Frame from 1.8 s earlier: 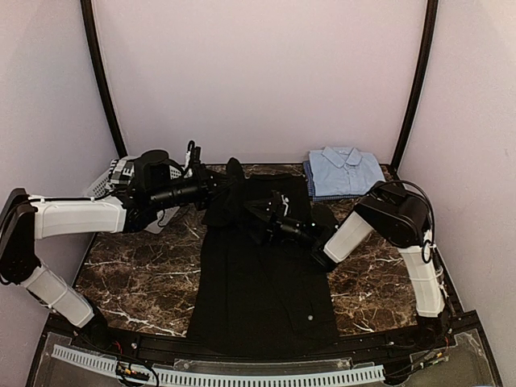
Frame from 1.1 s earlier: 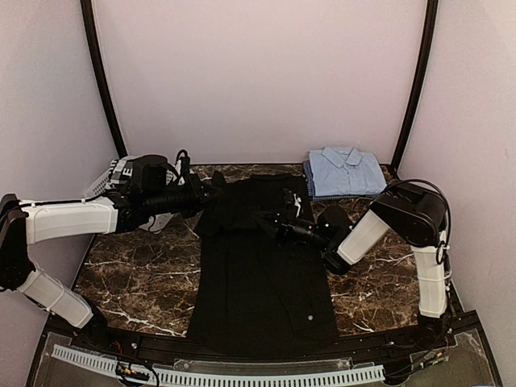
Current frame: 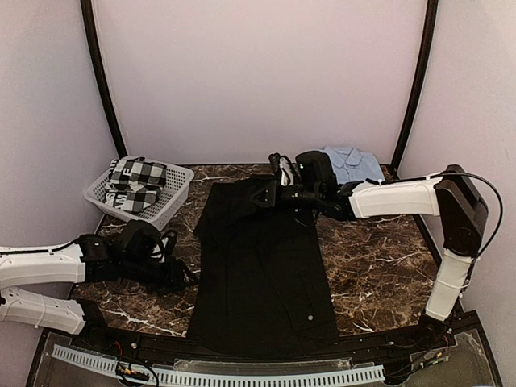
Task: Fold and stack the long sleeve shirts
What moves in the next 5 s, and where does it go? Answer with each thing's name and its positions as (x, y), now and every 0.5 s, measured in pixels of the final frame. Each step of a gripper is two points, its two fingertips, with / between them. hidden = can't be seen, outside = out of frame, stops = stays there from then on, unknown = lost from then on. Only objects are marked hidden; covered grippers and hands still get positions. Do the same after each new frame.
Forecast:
black long sleeve shirt: (261, 268) (261, 268) (261, 268) (261, 268) (264, 261) (273, 259) (279, 258) (281, 258) stops
robot's left gripper: (185, 287)/(198, 281) (184, 324)/(195, 322) (185, 333)/(193, 332) (195, 327)/(195, 327) (218, 307)/(219, 307) (258, 312)/(258, 312) (263, 324)/(263, 324) (266, 327)/(267, 327) (267, 332)/(270, 333) (259, 283)/(272, 285) (239, 225)/(250, 222)
robot's right gripper: (251, 199)/(251, 199) (255, 196)/(255, 196) (257, 195)/(257, 195) (257, 180)/(257, 180) (285, 137)/(285, 137) (315, 119)/(315, 119) (320, 112)/(320, 112) (326, 101)/(326, 101) (332, 105)/(332, 105) (329, 121)/(329, 121) (339, 118)/(339, 118)

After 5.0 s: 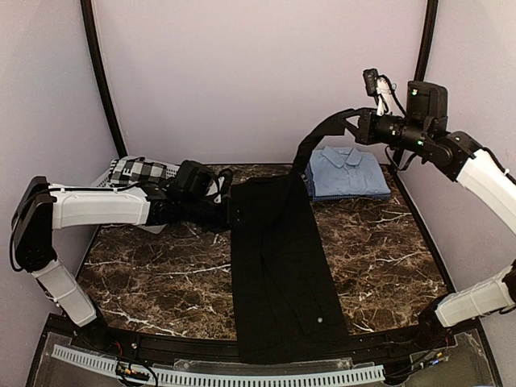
robot's left gripper: (241, 224)/(251, 221) (247, 213)/(253, 209) (242, 210)/(247, 206) (241, 199)/(246, 195) (240, 188)/(245, 184) (235, 187)/(241, 182) (228, 176)/(236, 170) (224, 225)/(233, 218) (212, 253)/(221, 248) stops
robot's right gripper: (339, 118)/(339, 118) (318, 148)/(318, 148) (287, 186)/(287, 186) (274, 207)/(274, 207) (270, 217)/(270, 217) (263, 239)/(263, 239) (261, 279)/(261, 279) (255, 291)/(255, 291) (252, 301)/(252, 301) (246, 312)/(248, 311) (243, 264)/(256, 258)

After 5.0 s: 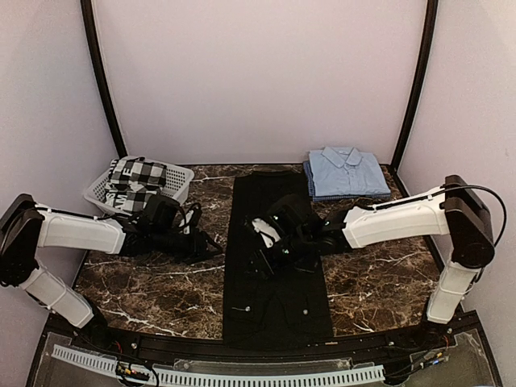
black long sleeve shirt: (275, 265) (275, 265) (275, 265) (275, 265) (274, 265) (270, 260) (263, 252) (256, 243) stops
robot's left gripper: (214, 255)/(222, 251) (231, 237)/(239, 233) (255, 225)/(261, 221) (258, 227)/(264, 224) (257, 227)/(262, 224) (256, 227)/(261, 224) (242, 219)/(247, 216) (235, 207)/(240, 203) (238, 196)/(248, 191) (234, 237)/(246, 233) (223, 254)/(234, 250)
robot's right gripper: (242, 272)/(255, 265) (256, 204)/(264, 205) (262, 204)/(268, 207) (264, 200)/(270, 203) (270, 196)/(276, 199) (276, 226)/(280, 228) (265, 219)/(269, 221) (260, 210)/(264, 213) (263, 204)/(268, 206) (274, 227)/(280, 228) (294, 241)/(301, 243)

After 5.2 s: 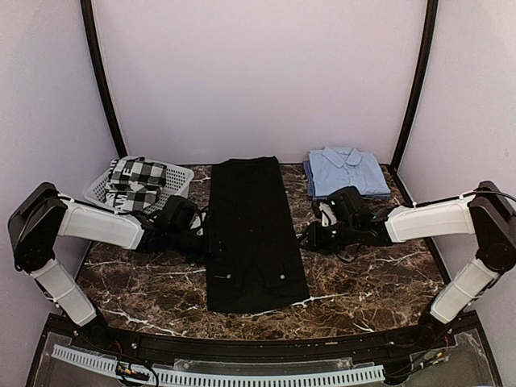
robot's left gripper: (222, 258)/(233, 253) (222, 258)/(233, 254) (209, 266)/(221, 261) (205, 273)/(216, 268) (205, 273)/(213, 269) (205, 280)/(214, 276) (207, 283)/(215, 279) (209, 289)/(215, 285) (214, 289)/(215, 289) (205, 304)/(205, 304) (205, 298)/(206, 297)
robot's right gripper: (296, 244)/(303, 246) (305, 250)/(312, 252) (310, 246)/(318, 248) (313, 249)/(323, 251) (307, 265)/(316, 266) (302, 273)/(310, 274) (298, 274)/(305, 275) (296, 275)/(300, 276) (299, 278)/(299, 278) (299, 295)/(299, 295) (295, 281)/(295, 281)

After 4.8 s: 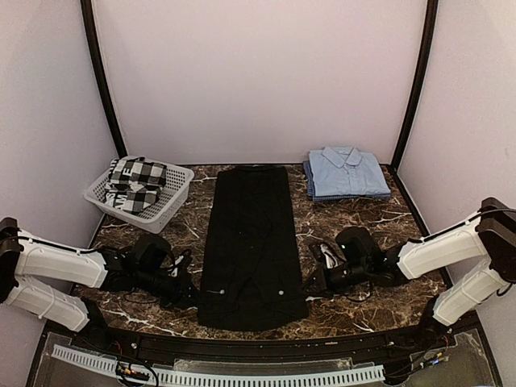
black long sleeve shirt: (252, 253) (251, 243) (253, 228) (254, 220) (254, 220) (254, 220) (254, 220) (254, 220) (254, 218) stops
robot's left gripper: (205, 301)/(205, 301) (209, 279)/(210, 278) (216, 248)/(217, 248) (217, 251)/(221, 246) (206, 238)/(220, 225) (200, 263)/(212, 253) (212, 271)/(222, 261) (220, 263)/(224, 259) (229, 238)/(230, 237) (225, 224)/(228, 221) (211, 212)/(222, 203)
robot's right gripper: (299, 291)/(299, 291) (289, 267)/(289, 267) (290, 242)/(290, 242) (288, 240)/(290, 241) (285, 228)/(300, 233) (287, 248)/(297, 250) (286, 254)/(296, 257) (286, 257)/(293, 259) (281, 236)/(281, 236) (283, 207)/(285, 208) (282, 200)/(294, 205)

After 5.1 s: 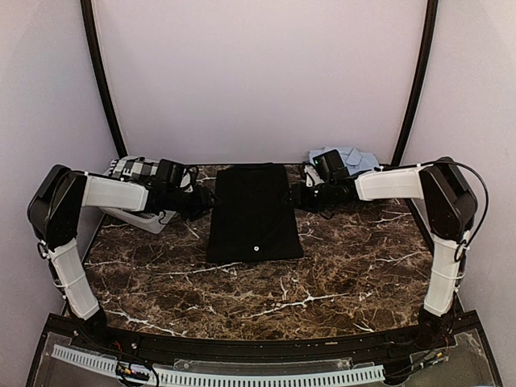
black long sleeve shirt: (254, 215) (254, 215) (254, 215) (254, 214) (255, 213) (254, 210) (254, 210) (253, 212) (253, 224) (259, 240) (263, 248)
robot's left gripper: (210, 212)/(221, 203) (211, 227)/(223, 221) (219, 223)/(224, 219) (223, 217)/(223, 216) (220, 206)/(220, 205) (210, 207)/(222, 202) (218, 198)/(227, 194) (231, 245)/(234, 243) (231, 258)/(234, 257) (220, 292)/(224, 291) (229, 259)/(233, 257)
robot's right gripper: (282, 202)/(295, 205) (279, 211)/(290, 212) (279, 216)/(288, 217) (284, 215)/(284, 216) (286, 203)/(286, 203) (286, 202)/(300, 203) (260, 213)/(271, 211) (251, 241)/(264, 237) (251, 254)/(266, 249) (261, 290)/(277, 284) (279, 253)/(291, 252)

